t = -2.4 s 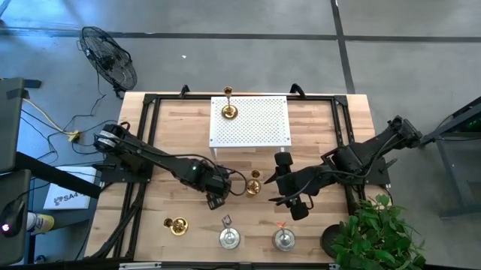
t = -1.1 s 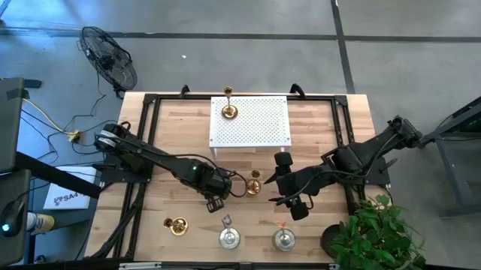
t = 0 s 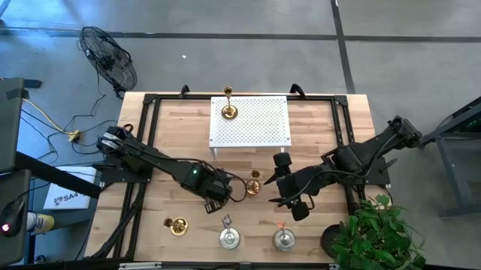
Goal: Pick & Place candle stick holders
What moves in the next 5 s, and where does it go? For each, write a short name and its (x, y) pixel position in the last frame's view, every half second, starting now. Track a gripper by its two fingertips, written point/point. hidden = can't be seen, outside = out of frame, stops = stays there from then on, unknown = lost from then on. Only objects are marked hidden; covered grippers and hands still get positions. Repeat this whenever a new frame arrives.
robot's right gripper: (269, 201)/(264, 186) (269, 205)/(264, 190) (270, 204)/(264, 190) (267, 198)/(263, 183) (261, 181)/(262, 162) (260, 186)/(260, 167) (268, 209)/(261, 191) (267, 219)/(257, 200) (265, 216)/(256, 197) (266, 215)/(256, 195) (265, 209)/(254, 184)

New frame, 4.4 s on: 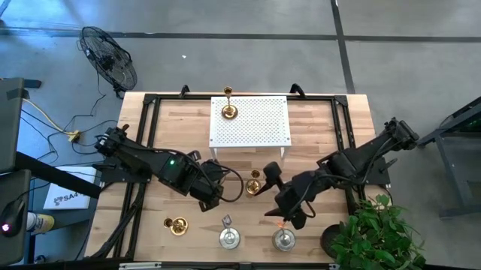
silver cylindrical candle holder with tag: (219, 177) (219, 177) (219, 175) (222, 166) (229, 158) (232, 158) (234, 160) stops
robot's left gripper: (212, 180)/(212, 180) (211, 181)/(211, 181) (214, 180)/(214, 180) (220, 173)/(220, 173) (228, 170)/(228, 170) (230, 170)/(230, 170) stops
robot's right gripper: (265, 214)/(255, 196) (266, 210)/(255, 186) (264, 212)/(253, 187) (249, 182)/(251, 156) (241, 172)/(244, 148) (233, 177)/(234, 152) (232, 178)/(233, 153) (231, 178)/(231, 153) stops

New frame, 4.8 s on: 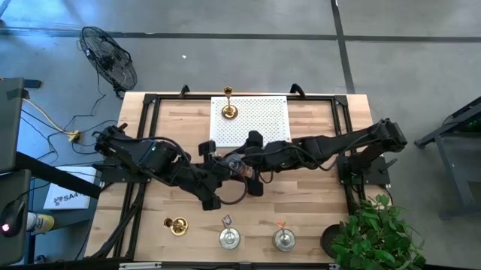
silver cylindrical candle holder with tag: (235, 164) (238, 161) (242, 158) (246, 143) (252, 118) (254, 102) (253, 103) (253, 106) (253, 113) (253, 114) (253, 117)
robot's left gripper: (232, 173)/(232, 173) (233, 173)/(233, 173) (234, 164)/(234, 164) (231, 164)/(231, 164) (225, 164)/(225, 164) (217, 162)/(217, 162) (211, 170)/(211, 170) (206, 177)/(206, 177) (204, 182)/(204, 182) stops
robot's right gripper: (229, 177)/(230, 155) (230, 175)/(232, 153) (238, 175)/(240, 153) (242, 160)/(248, 139) (248, 125)/(258, 105) (247, 105)/(258, 89) (249, 111)/(258, 96) (248, 112)/(257, 97) (247, 120)/(255, 105) (246, 123)/(254, 108) (248, 128)/(256, 113)

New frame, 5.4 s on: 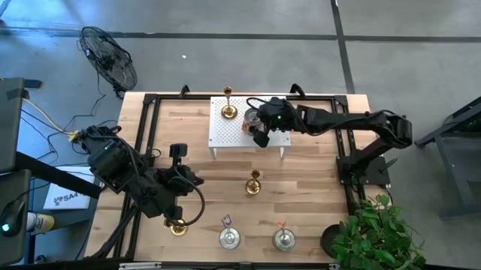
robot's left gripper: (204, 182)/(204, 182) (204, 182)/(204, 182) (205, 180)/(205, 180) (207, 181)/(207, 181) (209, 206)/(209, 206) (205, 198)/(207, 205) (197, 187)/(204, 209) (198, 184)/(206, 207) (200, 192)/(207, 216) (205, 200)/(211, 225) (206, 202)/(214, 225)
robot's right gripper: (247, 129)/(255, 113) (255, 124)/(263, 106) (274, 130)/(279, 109) (292, 156)/(286, 133) (292, 159)/(286, 135) stops

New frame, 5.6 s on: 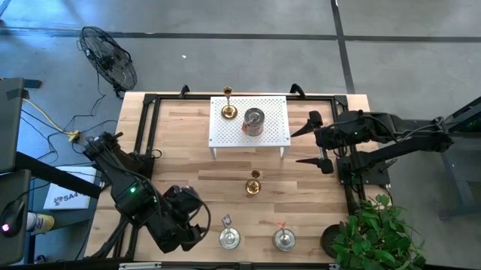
robot's left gripper: (196, 210)/(206, 231) (194, 217)/(204, 238) (178, 217)/(191, 236) (168, 222)/(185, 238) (159, 222)/(177, 235) (168, 215)/(185, 229) (165, 218)/(183, 230) (165, 220)/(181, 231) (168, 221)/(180, 229) (170, 223)/(178, 228) (168, 228)/(174, 233)

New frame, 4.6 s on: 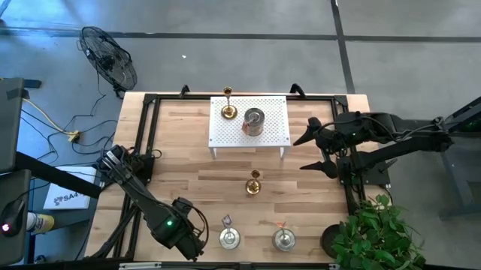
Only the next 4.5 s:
gold candlestick holder: hidden hidden hidden hidden (224, 216) (227, 198) (228, 177) (224, 151) (220, 125) (216, 122)
robot's left gripper: (170, 223)/(177, 228) (168, 228)/(174, 232) (181, 226)/(187, 232) (191, 218)/(196, 225) (213, 200)/(217, 207) (218, 182)/(221, 188) (209, 153)/(213, 160) (201, 118)/(204, 124) (199, 105)/(203, 111) (199, 108)/(202, 114)

